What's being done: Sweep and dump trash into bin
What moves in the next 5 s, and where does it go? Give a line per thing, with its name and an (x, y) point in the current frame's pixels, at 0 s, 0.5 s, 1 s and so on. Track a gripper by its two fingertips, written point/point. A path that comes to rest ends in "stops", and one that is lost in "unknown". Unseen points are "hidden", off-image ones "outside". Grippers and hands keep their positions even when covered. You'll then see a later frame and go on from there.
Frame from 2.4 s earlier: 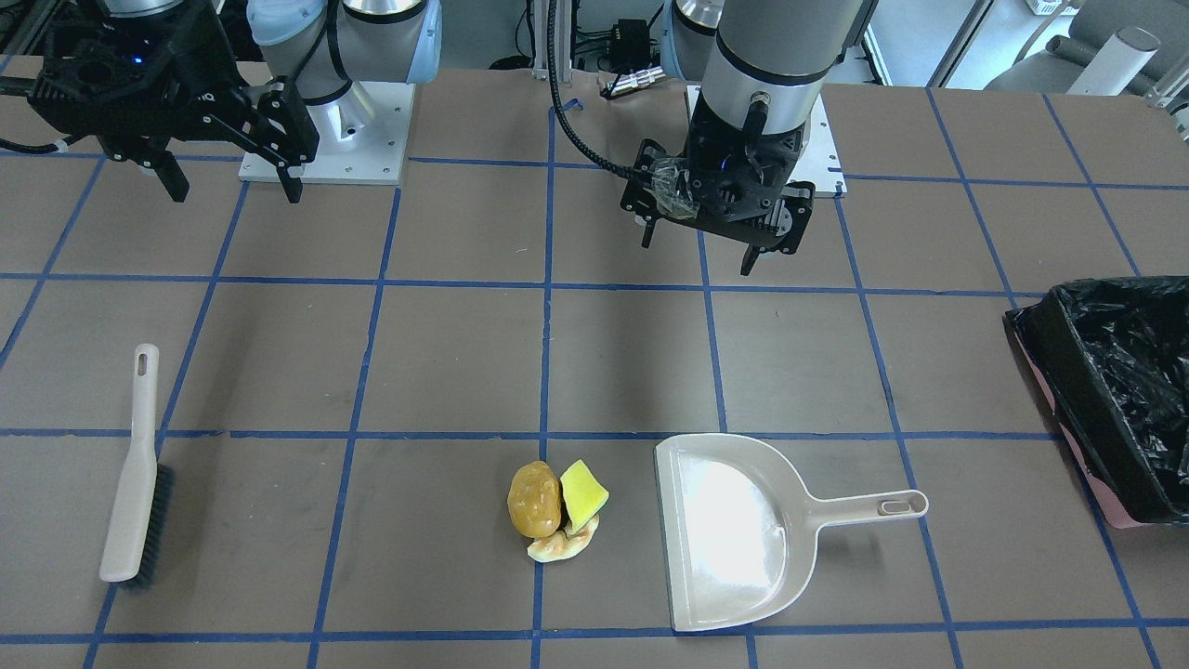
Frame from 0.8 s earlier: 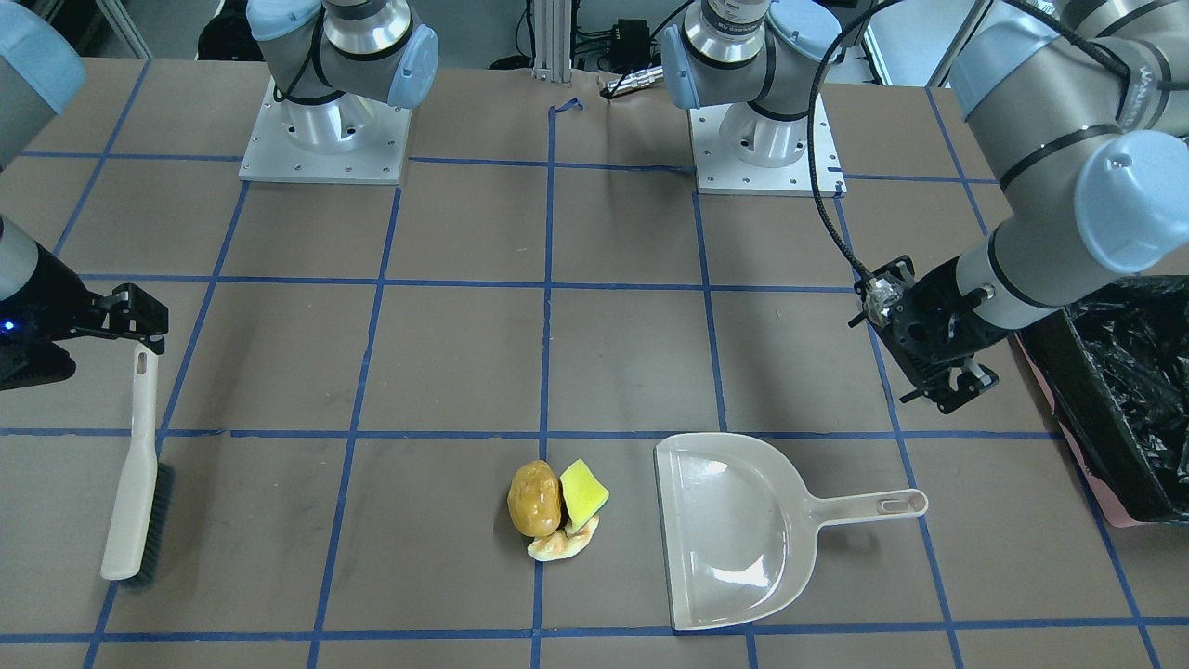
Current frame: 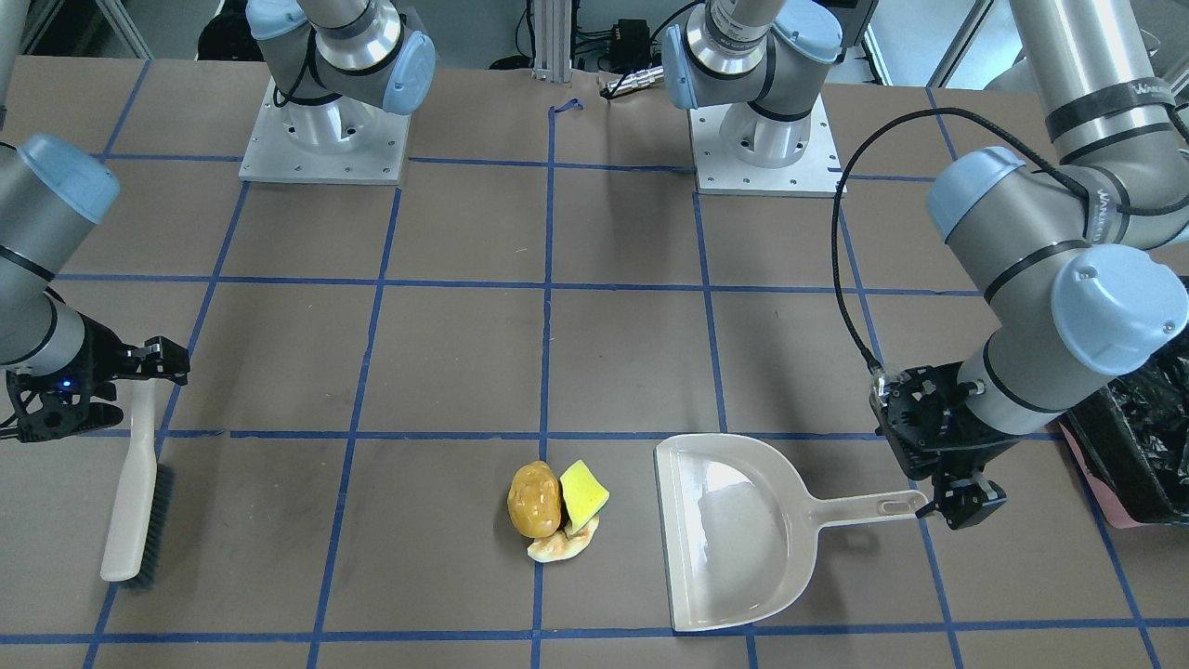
white hand brush: (137, 472) (134, 474) (150, 474) (207, 470) (315, 461) (411, 451) (457, 440) (496, 438) (516, 457) (573, 473) (607, 481)
golden-brown potato: (535, 498) (535, 498) (535, 498) (535, 498) (535, 498) (535, 498) (535, 498) (538, 499) (550, 503) (613, 514) (659, 519)
yellow and green sponge: (583, 494) (583, 494) (583, 494) (583, 494) (583, 494) (583, 494) (583, 494) (587, 495) (599, 499) (668, 529) (718, 548)
pale curved croissant: (563, 543) (563, 543) (563, 543) (563, 543) (563, 543) (563, 543) (563, 543) (565, 543) (575, 546) (628, 548) (669, 549)
robot's left gripper: (916, 516)/(879, 442) (905, 545)/(871, 469) (885, 550)/(861, 476) (887, 554)/(868, 482) (883, 552)/(866, 483) (878, 543)/(861, 475) (871, 531)/(861, 488) (868, 523)/(862, 497) stops
robot's right gripper: (185, 377)/(117, 392) (160, 382)/(137, 387) (154, 382)/(132, 386) (248, 376)/(225, 376) (377, 357)/(355, 354) (486, 337)/(467, 332) (527, 333)/(509, 326) (543, 342)/(525, 335) (558, 357)/(540, 351) (601, 378)/(583, 374) (641, 375)/(622, 373)

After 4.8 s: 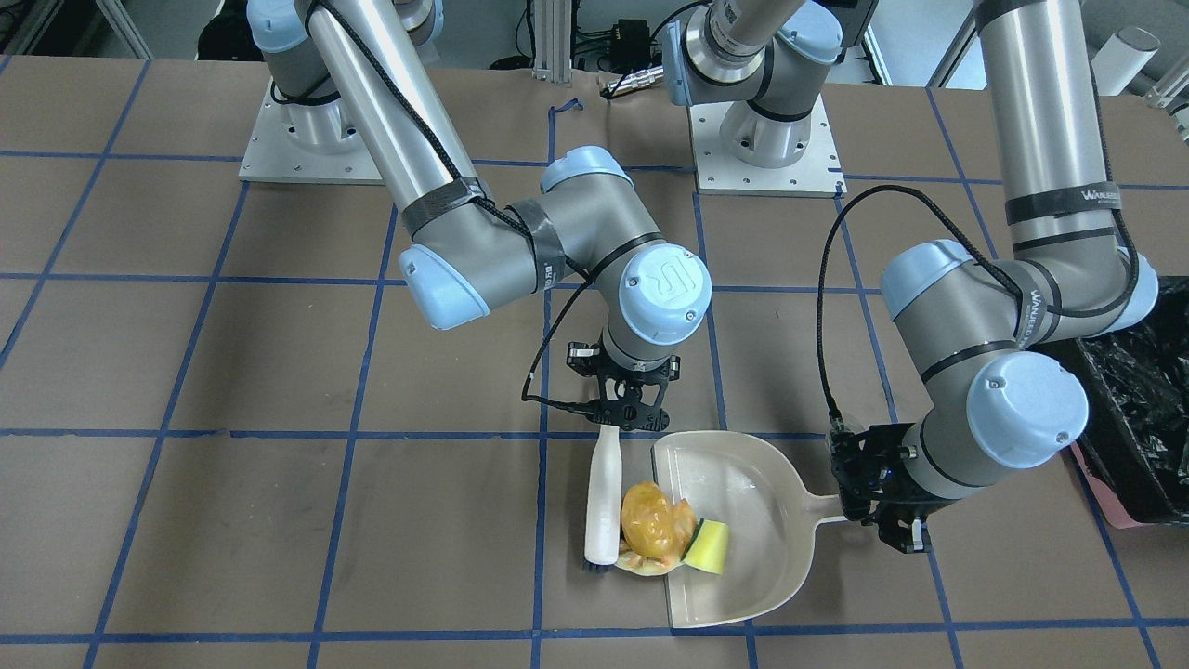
white hand brush: (606, 481) (609, 481) (612, 480) (615, 480) (445, 460) (260, 440) (159, 451) (138, 462) (129, 468) (136, 466) (139, 459)
white dustpan: (756, 526) (755, 526) (754, 526) (752, 526) (778, 512) (805, 497) (904, 429) (1053, 339) (1181, 269) (1180, 302) (1181, 318)
golden-brown potato: (648, 520) (670, 519) (692, 517) (714, 515) (740, 500) (768, 485) (868, 415) (1030, 322) (1173, 252) (1187, 292) (1187, 306)
yellow and green sponge: (708, 546) (730, 550) (751, 554) (773, 557) (801, 545) (831, 532) (928, 471) hidden hidden hidden hidden
pale curved croissant: (660, 548) (680, 550) (701, 552) (721, 554) (746, 542) (772, 530) (869, 464) (1026, 372) (1166, 298) (1183, 327) hidden
robot's left gripper: (866, 520)/(859, 494) (865, 521)/(859, 495) (864, 520)/(857, 494) (864, 520)/(857, 494) (863, 520)/(856, 493) (904, 499)/(896, 473) (1015, 448)/(1007, 421) outside outside outside outside
robot's right gripper: (621, 378)/(603, 376) (668, 375)/(649, 375) (700, 371)/(680, 372) (637, 361)/(616, 360) (490, 340)/(468, 338) (290, 328)/(267, 325) (189, 359)/(166, 359) (171, 374)/(149, 374) (165, 379)/(143, 379) (171, 378)/(149, 378) (179, 377)/(133, 377)

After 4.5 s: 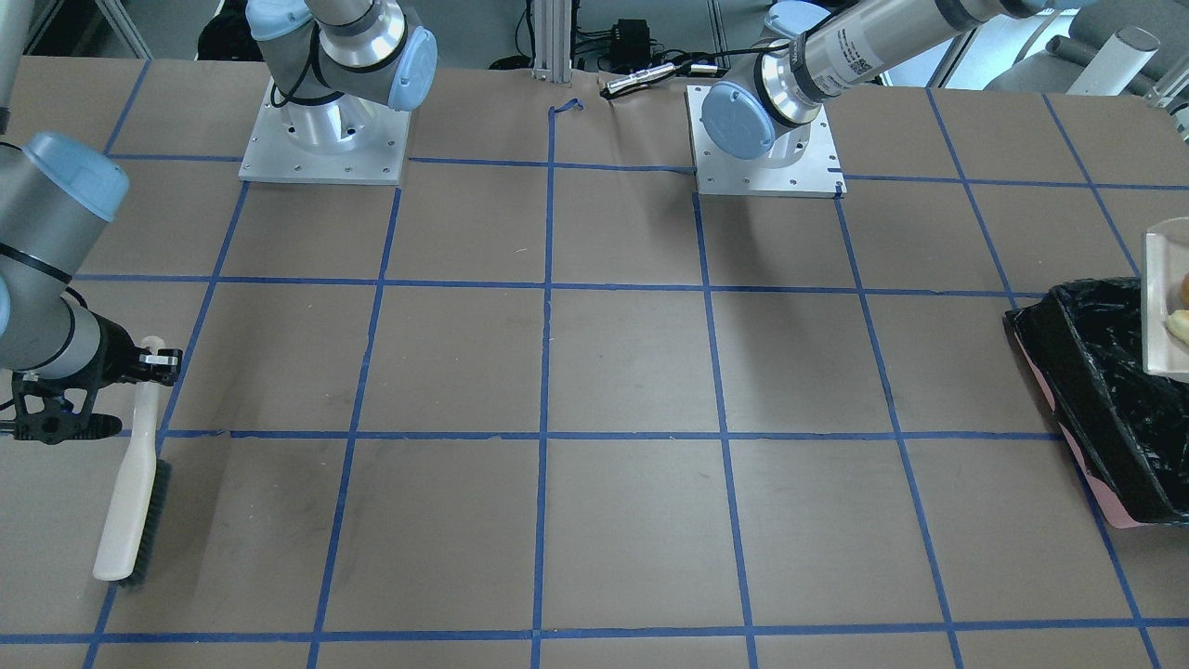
white dustpan: (1180, 301) (1181, 317) (1183, 333) (1182, 339) (1180, 333) (1181, 327) (1181, 322) (1182, 318) (1183, 316) (1183, 310) (1183, 303)
golden-brown potato: (1187, 292) (1187, 305) (1187, 318) (1184, 323) (1180, 320) hidden hidden hidden hidden hidden hidden
pale curved croissant: (1183, 327) hidden hidden hidden (1170, 362) (1142, 356) (1114, 350) stops
robot's right gripper: (171, 378)/(149, 378) (179, 377)/(134, 377) (164, 367)/(96, 366) (101, 301)/(2, 298) (199, 240)/(98, 228) (331, 227)/(229, 215) (363, 247)/(258, 244) (343, 258)/(238, 263) stops

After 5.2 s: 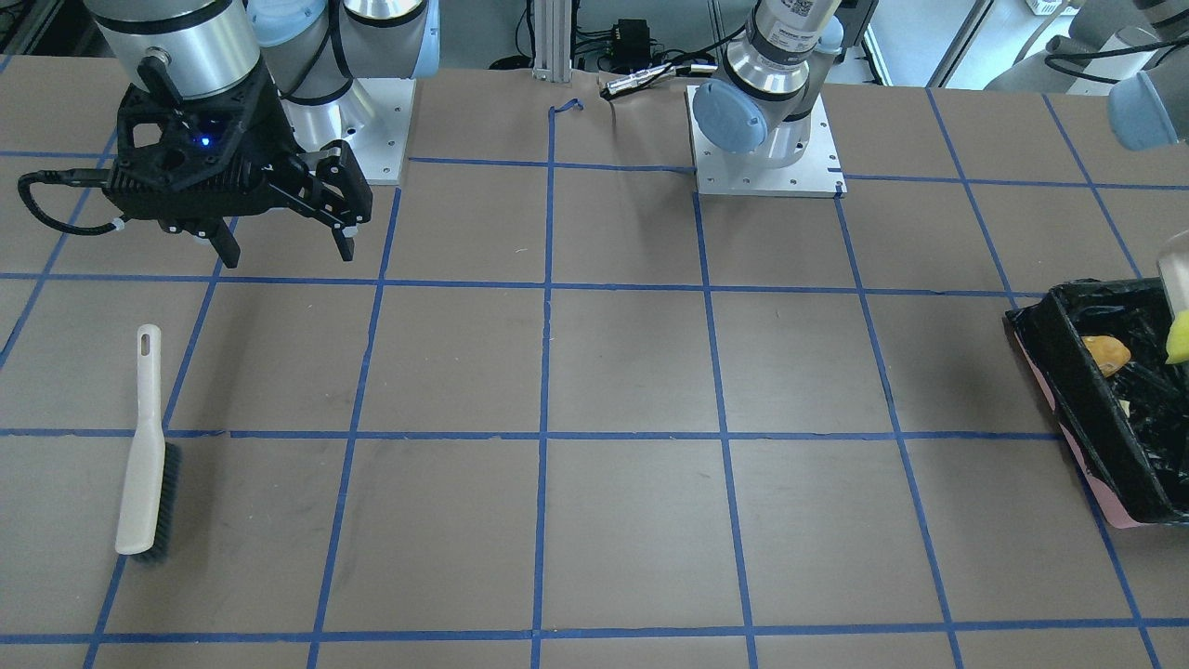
white dustpan: (1183, 301) (1185, 289) (1184, 283) (1182, 282) (1180, 286) (1178, 290) (1159, 299) (1091, 333) (959, 393) (831, 453) (787, 486)
yellow and green sponge: (1182, 338) (1187, 340) (1184, 333) (1176, 337) (1165, 355) (1154, 373) (1154, 374) hidden hidden (1159, 377) hidden
robot's left gripper: outside outside outside outside outside outside outside outside (1041, 405)/(1034, 381) (957, 468)/(951, 441) (907, 505)/(903, 478)
robot's right gripper: (346, 256)/(241, 262) (343, 258)/(236, 264) (341, 244)/(235, 249) (344, 230)/(242, 234) stops

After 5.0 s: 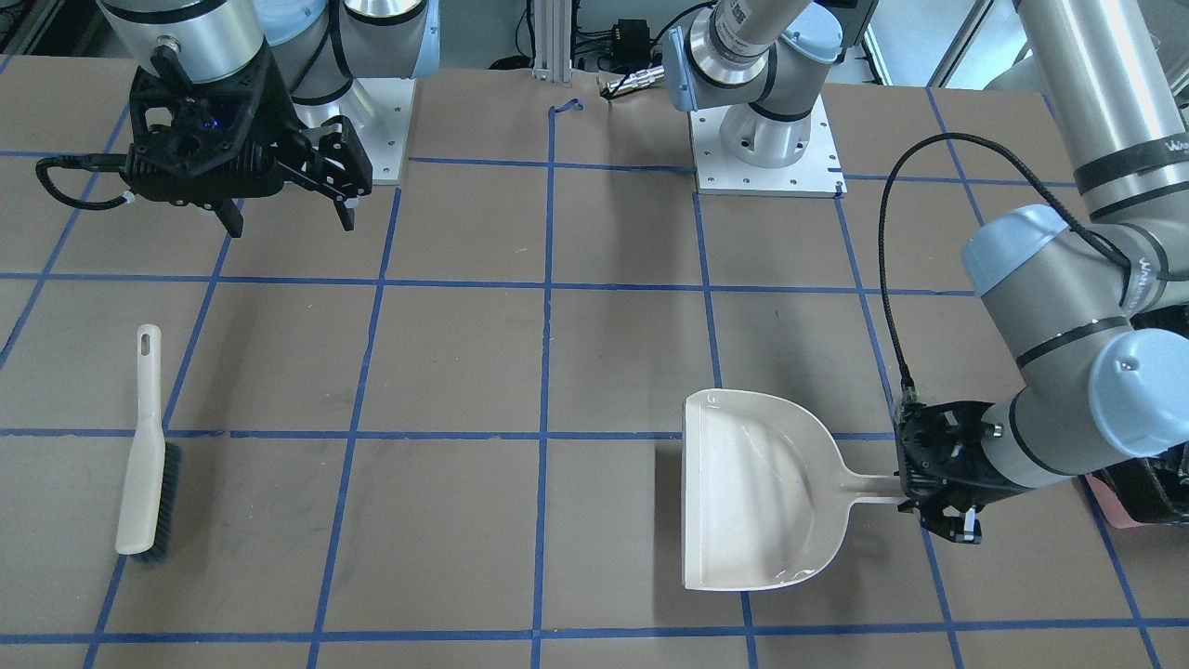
white dustpan: (784, 489) (785, 504) (785, 520) (785, 529) stops
robot's left gripper: (904, 506)/(901, 479) (906, 527)/(903, 500) (898, 539)/(895, 511) (899, 549)/(896, 522) (894, 547)/(889, 517) (903, 506)/(894, 466) (868, 414)/(839, 366) (855, 300)/(793, 263) (855, 220)/(765, 195) (847, 200)/(754, 177) (842, 227)/(751, 204)

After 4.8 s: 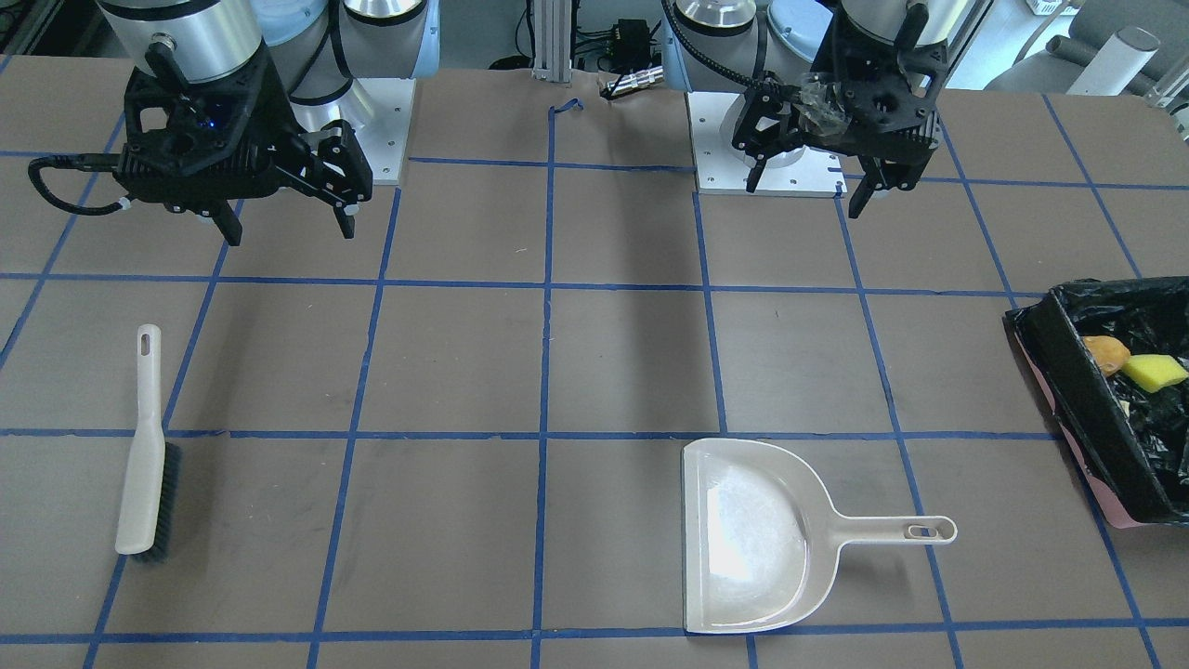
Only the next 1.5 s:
robot's left gripper: (845, 215)/(753, 192) (845, 236)/(753, 214) (867, 245)/(776, 226) (897, 254)/(806, 237)

